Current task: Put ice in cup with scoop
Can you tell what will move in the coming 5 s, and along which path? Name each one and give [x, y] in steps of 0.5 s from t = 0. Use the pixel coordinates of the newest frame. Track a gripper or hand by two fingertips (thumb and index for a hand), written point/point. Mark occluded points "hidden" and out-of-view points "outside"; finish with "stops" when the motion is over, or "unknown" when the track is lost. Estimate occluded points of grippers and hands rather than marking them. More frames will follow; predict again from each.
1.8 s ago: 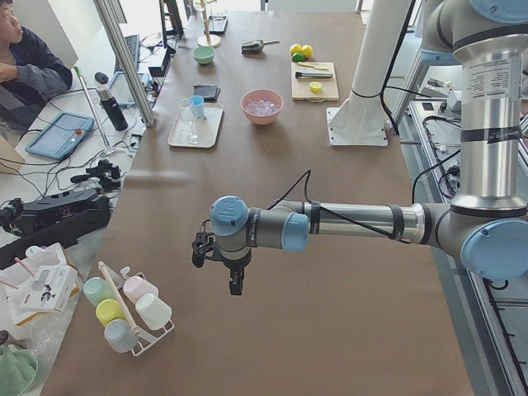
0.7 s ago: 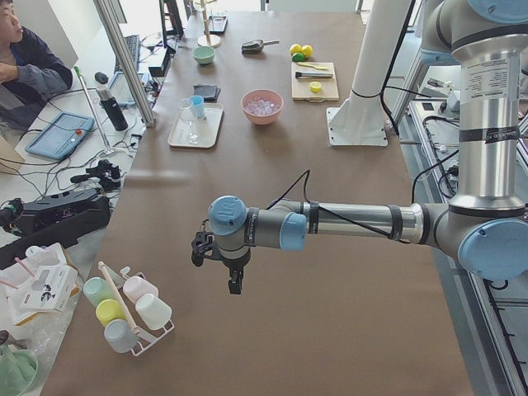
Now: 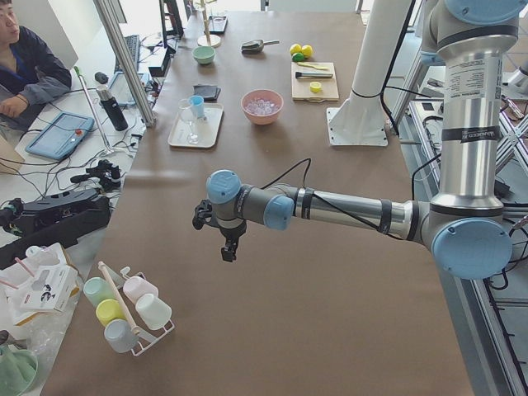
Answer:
metal scoop: [256, 46] [256, 46] [256, 46] [256, 46] [256, 46] [256, 46] [256, 46] [255, 46] [254, 43] [250, 36] [244, 31]
person's hand: [2, 103]/[1, 111] [13, 111]/[13, 120] [22, 117]/[24, 128] [22, 117]/[24, 128] [22, 117]/[24, 128] [22, 117]/[24, 128] [22, 117]/[24, 128] [22, 117]/[24, 128] [22, 117]/[24, 128] [22, 117]/[24, 128] [17, 112]/[18, 122]
robot's left gripper: [233, 259]/[242, 234] [229, 216]/[242, 196] [239, 176]/[255, 161] [249, 157]/[267, 145] [250, 148]/[268, 139] [251, 138]/[270, 134] [247, 137]/[266, 137] [245, 133]/[264, 133] [252, 130]/[270, 130] stops
robot's right gripper: [266, 7]/[266, 2] [264, 16]/[264, 10] [265, 27]/[265, 21] [271, 36]/[269, 29] [273, 41]/[270, 34] [272, 45]/[268, 38] [272, 48]/[269, 41] [273, 48]/[271, 45] [272, 46]/[271, 45] [268, 38]/[268, 36] [262, 31]/[261, 29]

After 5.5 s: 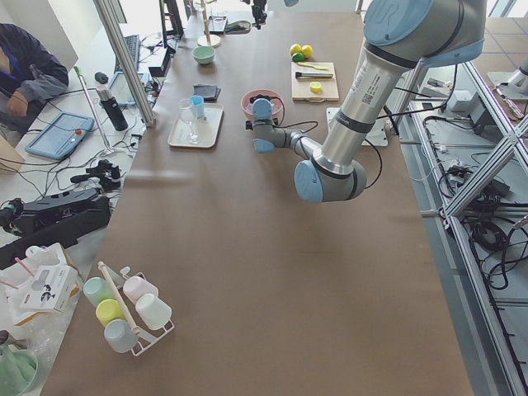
metal scoop: [239, 27] [241, 39] [243, 50] [244, 58] [253, 70] [256, 77] [257, 82] [259, 86] [260, 90] [261, 93] [261, 95]
person's hand: [9, 105]/[10, 113] [1, 82]/[0, 89] [1, 73]/[0, 79] outside outside outside outside outside outside outside outside
robot's right gripper: [258, 31]/[256, 29] [255, 36]/[252, 34] [255, 40]/[252, 39] [251, 43]/[247, 43] [255, 50]/[251, 50] [260, 57]/[256, 58] [260, 57]/[256, 58] [259, 62]/[255, 63] [261, 67]/[257, 68] [265, 73]/[261, 73] [264, 76]/[260, 76]

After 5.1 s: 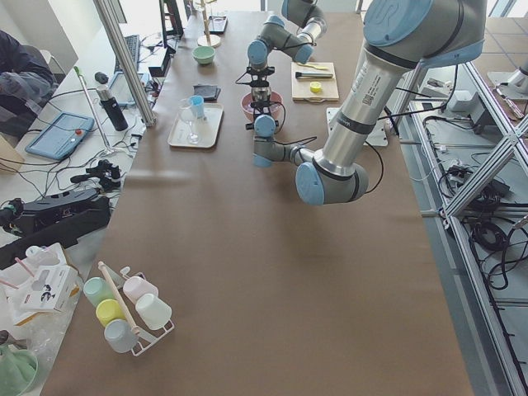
metal scoop: [261, 96] [259, 94] [257, 92] [254, 92] [251, 87] [247, 76] [238, 68] [220, 62] [208, 61] [204, 67] [203, 73]
robot's left gripper: [251, 126]/[269, 124] [252, 126]/[270, 124] [252, 126]/[270, 124] [253, 126]/[271, 125] [253, 127]/[271, 125] [253, 128]/[270, 126] [253, 128]/[270, 126] [252, 129]/[270, 127] [246, 135]/[264, 132] [238, 152]/[256, 146] [216, 179]/[233, 171]
robot's right gripper: [264, 77]/[260, 77] [262, 81]/[258, 81] [263, 81]/[259, 81] [261, 86]/[257, 84] [261, 85]/[257, 84] [262, 80]/[258, 79] [251, 62]/[247, 61] [241, 56]/[239, 55] [228, 59]/[226, 57] [224, 60]/[222, 58] [227, 62]/[225, 60]

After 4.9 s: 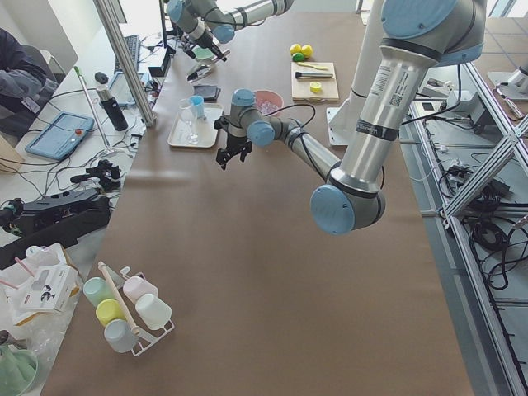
metal scoop: [201, 72] [206, 76] [207, 78] [209, 79] [208, 79] [211, 68] [221, 49] [230, 38] [238, 38] [246, 40] [250, 47]
person's hand: outside outside outside outside outside outside outside [21, 91]/[18, 99] [28, 98]/[26, 105] [33, 102]/[31, 110] [33, 102]/[31, 110]
robot's left gripper: [223, 169]/[240, 162] [213, 211]/[228, 198] [224, 251]/[234, 230] [237, 282]/[238, 253] [243, 292]/[241, 261] [242, 297]/[239, 267] [243, 298]/[239, 267] [243, 298]/[239, 267] [243, 298]/[240, 268] [244, 301]/[241, 271] [245, 303]/[241, 272]
robot's right gripper: [226, 62]/[224, 60] [228, 63]/[227, 61] [229, 62]/[227, 60] [231, 63]/[229, 62] [231, 63]/[229, 61] [224, 57]/[222, 55] [231, 47]/[230, 45] [255, 36]/[254, 34] [259, 38]/[259, 36] [268, 48]/[268, 46] [273, 55]/[273, 53]

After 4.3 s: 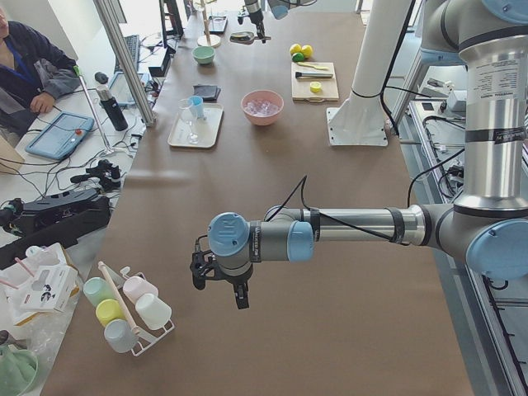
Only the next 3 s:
metal scoop: [244, 38] [249, 45] [254, 52] stops
robot's right gripper: [264, 44]/[264, 42] [272, 54]/[272, 52] [272, 56]/[272, 53] [266, 53]/[267, 46] [250, 21]/[253, 15] outside outside

